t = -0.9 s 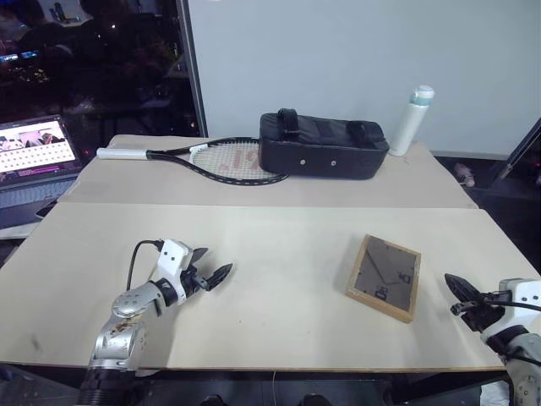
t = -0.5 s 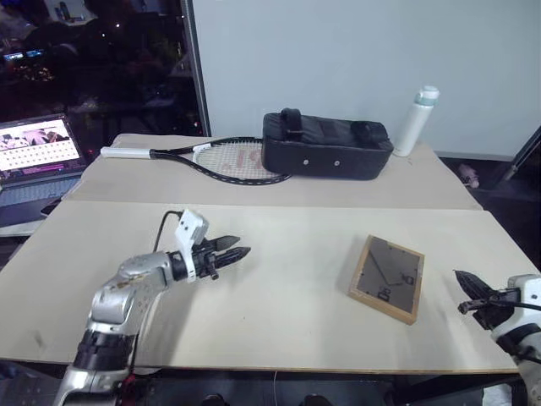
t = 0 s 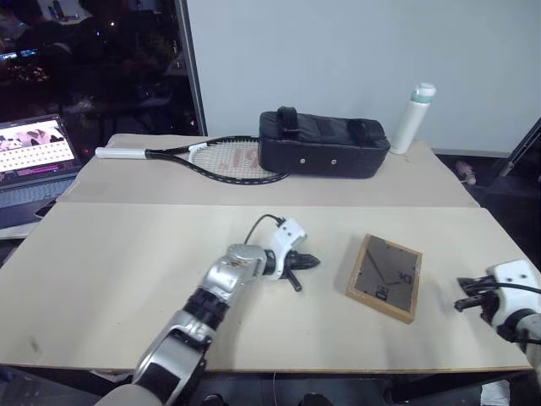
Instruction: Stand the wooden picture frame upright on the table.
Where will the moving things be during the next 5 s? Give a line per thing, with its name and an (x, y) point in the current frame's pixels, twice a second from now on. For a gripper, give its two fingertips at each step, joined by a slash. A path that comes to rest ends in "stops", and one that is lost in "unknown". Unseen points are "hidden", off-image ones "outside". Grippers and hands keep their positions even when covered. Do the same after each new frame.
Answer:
wooden picture frame: (385, 277) (365, 271) (310, 275) (279, 277) (284, 277) (285, 273) (278, 261) (270, 239) (270, 231) (267, 230) (263, 231)
left gripper: (320, 261)/(317, 260) (333, 273)/(330, 272) (281, 283)/(279, 281) (229, 289)/(225, 287) (221, 310)/(213, 310) (283, 297)/(276, 297) (274, 281)/(269, 282) (266, 263)/(262, 264) (268, 253)/(263, 255) (262, 249)/(258, 253) (254, 246)/(251, 251)
right gripper: (457, 278)/(459, 281) (398, 277)/(400, 279) (337, 277)/(338, 279) (311, 276)/(313, 279) (334, 275)/(336, 277) (314, 282)/(315, 284) (323, 277)/(324, 279) (305, 232)/(310, 228) (276, 236)/(287, 222) (287, 242)/(299, 218) (308, 246)/(319, 212)

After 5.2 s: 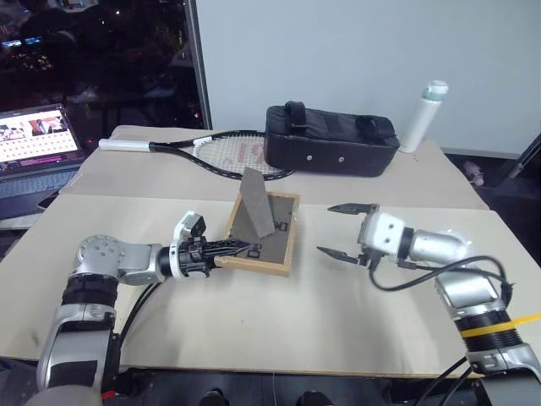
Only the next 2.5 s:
wooden picture frame: (261, 231) (271, 242) (278, 246) (287, 228) (297, 204) (298, 214)
left gripper: (251, 245)/(248, 250) (261, 254)/(257, 259) (256, 260)/(252, 263) (218, 255)/(209, 245) (221, 278)/(203, 255) (221, 276)/(203, 251)
right gripper: (316, 247)/(327, 209) (301, 235)/(303, 200) (303, 235)/(295, 212) (302, 235)/(302, 221) (289, 235)/(295, 232) (289, 243)/(295, 240)

